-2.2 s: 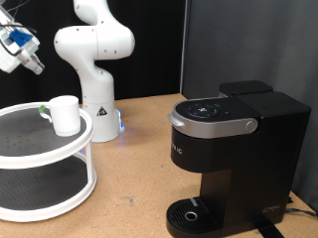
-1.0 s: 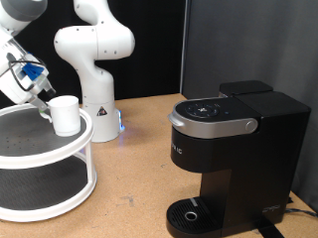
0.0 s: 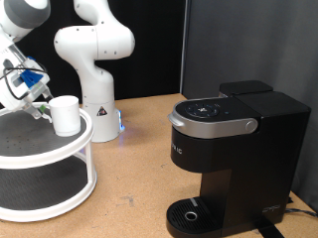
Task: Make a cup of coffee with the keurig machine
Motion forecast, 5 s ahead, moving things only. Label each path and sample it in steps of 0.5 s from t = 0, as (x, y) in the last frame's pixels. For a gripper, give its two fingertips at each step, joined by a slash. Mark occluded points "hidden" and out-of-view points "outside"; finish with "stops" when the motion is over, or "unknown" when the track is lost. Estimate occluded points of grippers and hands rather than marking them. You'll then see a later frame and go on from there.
white mug with green-marked handle: (63, 116) (63, 116) (63, 111) (63, 99) (66, 93) (85, 95) (103, 111) (119, 120) (125, 133) (137, 158) (146, 170)
gripper: (46, 111)/(54, 100) (41, 117)/(52, 105) (47, 115)/(52, 108) (50, 109)/(51, 108) (48, 94)/(49, 93) (56, 90)/(56, 89) (71, 96)/(73, 95) (92, 109)/(93, 107) (104, 117)/(105, 116) (111, 135)/(112, 134) (125, 156)/(125, 154)

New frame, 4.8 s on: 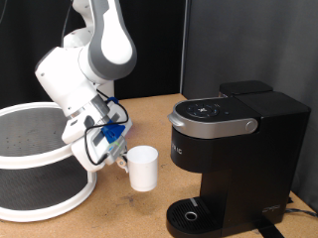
white mug with green-marked handle: (141, 168) (154, 174) (167, 181) (177, 186) (181, 188) (184, 191) (185, 193) (186, 196) stops
gripper: (120, 149)/(120, 147) (127, 164)/(128, 162) (139, 174)/(140, 172) (156, 179)/(157, 177) (164, 178)/(165, 176) (167, 179)/(167, 178) (170, 185)/(170, 183) (171, 186)/(171, 184) (170, 190)/(172, 181) (147, 192)/(155, 172) (137, 183)/(145, 162)

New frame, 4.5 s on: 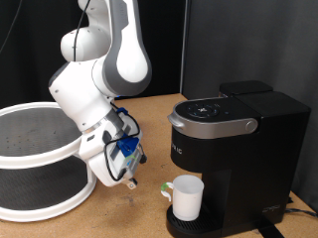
gripper: (147, 192)/(155, 172) (137, 183)/(145, 162) (142, 165)/(150, 145) (142, 137)/(150, 117) (143, 107)/(150, 90) (143, 81)/(150, 67) (159, 70)/(161, 62) (179, 69)/(173, 61) (190, 64)/(176, 58) (215, 63)/(197, 57) (225, 81)/(203, 74)

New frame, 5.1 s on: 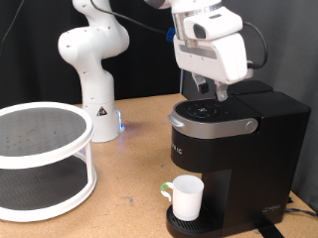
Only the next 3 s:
gripper: (226, 85)/(204, 78) (218, 101)/(205, 95) (209, 107)/(208, 107) (207, 107)/(207, 107) (202, 107)/(202, 107) (201, 109)/(201, 109) (201, 110)/(201, 110)

